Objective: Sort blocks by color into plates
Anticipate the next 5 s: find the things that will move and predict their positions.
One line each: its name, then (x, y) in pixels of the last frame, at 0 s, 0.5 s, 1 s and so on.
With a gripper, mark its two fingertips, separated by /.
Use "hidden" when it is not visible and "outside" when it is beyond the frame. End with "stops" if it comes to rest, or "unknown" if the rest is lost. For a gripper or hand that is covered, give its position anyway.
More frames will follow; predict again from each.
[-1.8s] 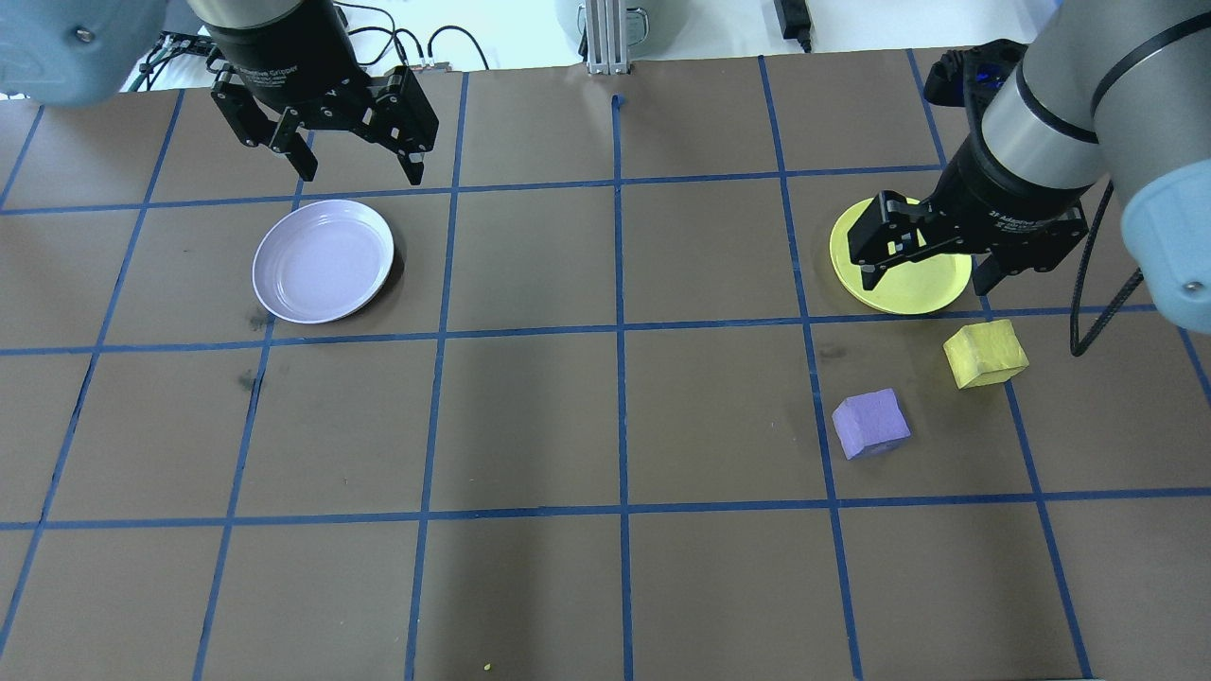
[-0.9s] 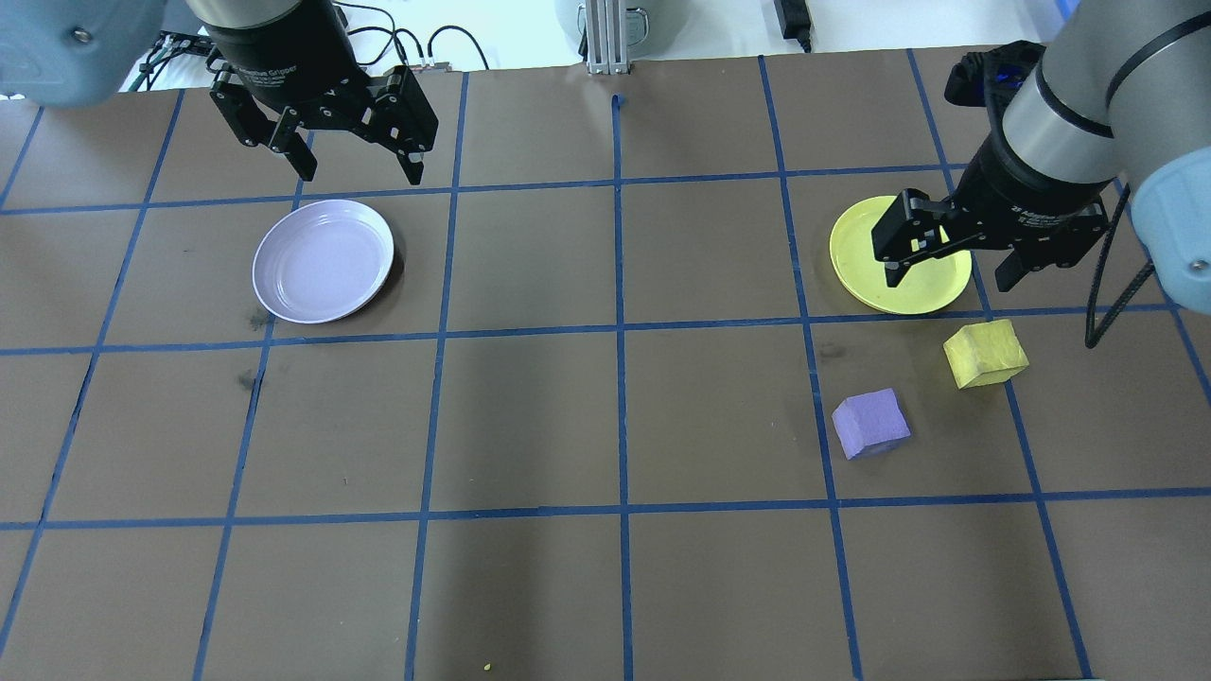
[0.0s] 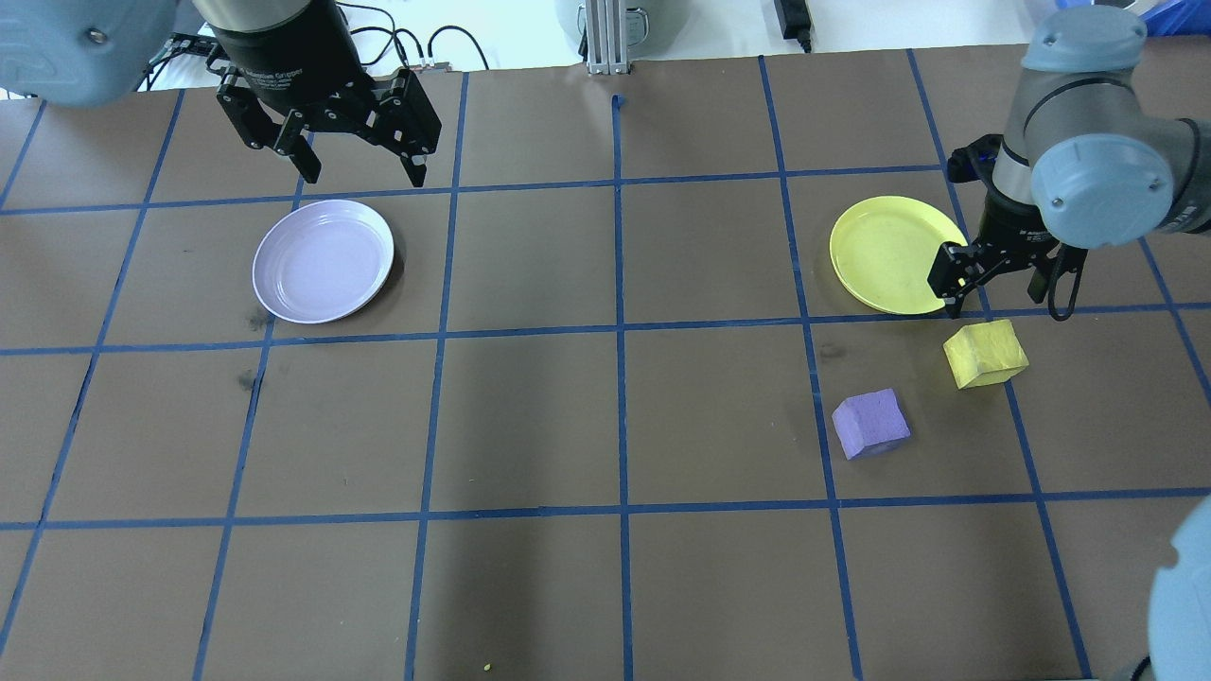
yellow block: (986, 354) (986, 354) (986, 354) (989, 354) (998, 341) (999, 251) (937, 230) (910, 254) (908, 255) hidden hidden
robot's right gripper: (954, 314)/(1033, 300) (957, 337)/(1025, 318) (960, 352)/(1025, 335) (982, 358)/(988, 356) (992, 335)/(1001, 333) (996, 251)/(1009, 249) (917, 229)/(954, 223) (880, 255)/(943, 241) (874, 270)/(940, 253) (855, 358)/(921, 339) (850, 412)/(915, 394)

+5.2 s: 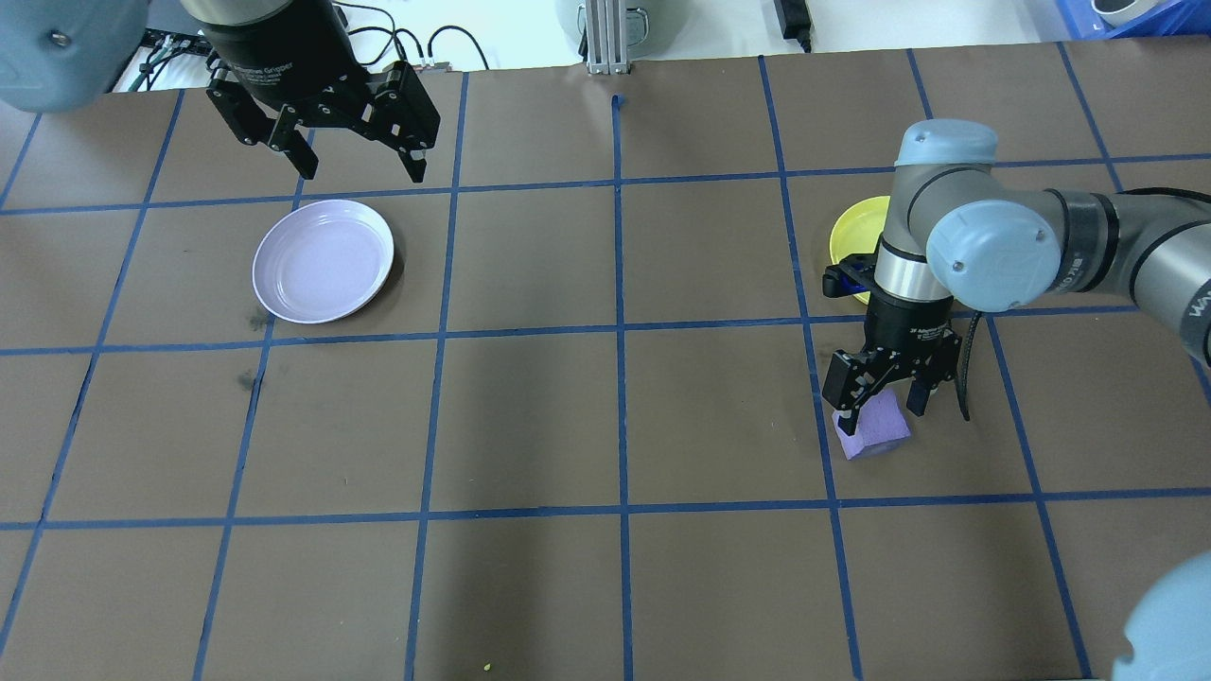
purple block: (870, 424) (872, 424) (854, 398) (789, 347) (676, 345) (580, 367) (533, 370) stops
robot's left gripper: (316, 171)/(417, 174) (312, 170)/(414, 173) (309, 170)/(411, 174) (309, 171)/(410, 174) (294, 168)/(396, 169) (290, 169)/(392, 172) (291, 174)/(393, 178) (297, 181)/(397, 185) (313, 188)/(411, 190) (389, 215)/(481, 212) (460, 281)/(541, 290)
robot's right gripper: (848, 430)/(913, 412) (872, 452)/(872, 452) (870, 432)/(870, 432) (806, 371)/(806, 371) (667, 357)/(667, 357) (567, 380)/(584, 385) (495, 374)/(564, 399) (536, 332)/(607, 360) (699, 272)/(780, 288) (856, 279)/(950, 274) (892, 255)/(994, 245)

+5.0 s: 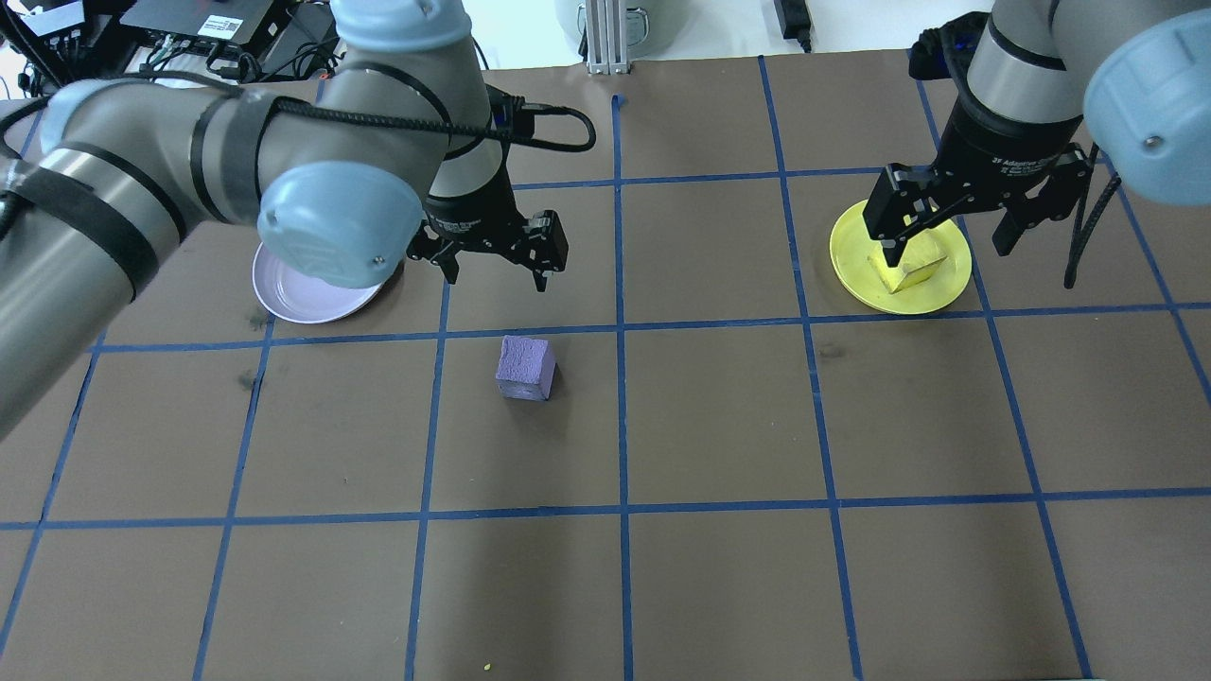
purple block: (526, 367) (526, 367) (526, 367) (526, 367) (522, 370) (469, 348) (360, 292) (274, 255) (279, 256) (301, 259) (308, 272)
robot's left gripper: (459, 280)/(541, 288) (478, 333)/(550, 347) (490, 347)/(557, 360) (511, 364)/(543, 370) (522, 366)/(529, 367) (487, 355)/(493, 357) (347, 279)/(355, 280) (263, 251)/(271, 252) (278, 255)/(289, 256) (273, 253)/(321, 254) (269, 248)/(331, 248)
robot's right gripper: (892, 257)/(994, 247) (889, 233)/(992, 223) (858, 249)/(957, 245) (860, 246)/(958, 243) (868, 248)/(967, 243) (878, 250)/(977, 244) stops

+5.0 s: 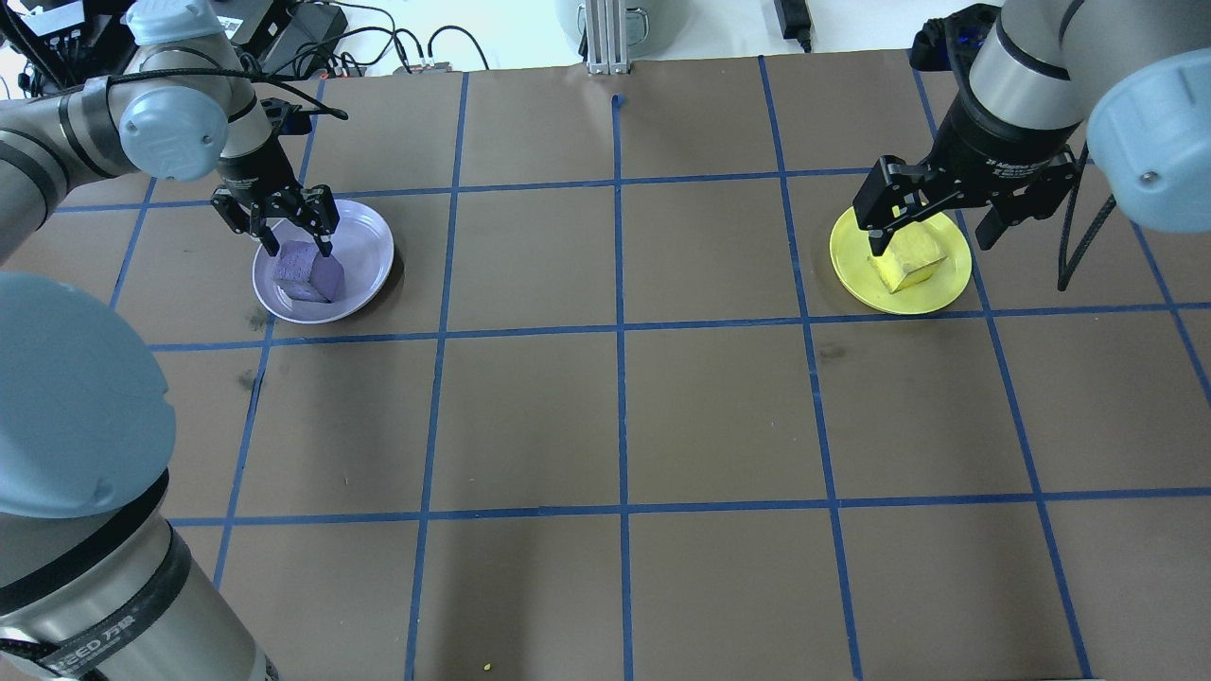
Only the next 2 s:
robot's left gripper: (268, 248)/(331, 249) (254, 221)/(322, 221) (250, 180)/(336, 184) (247, 164)/(348, 165) (248, 165)/(350, 165)

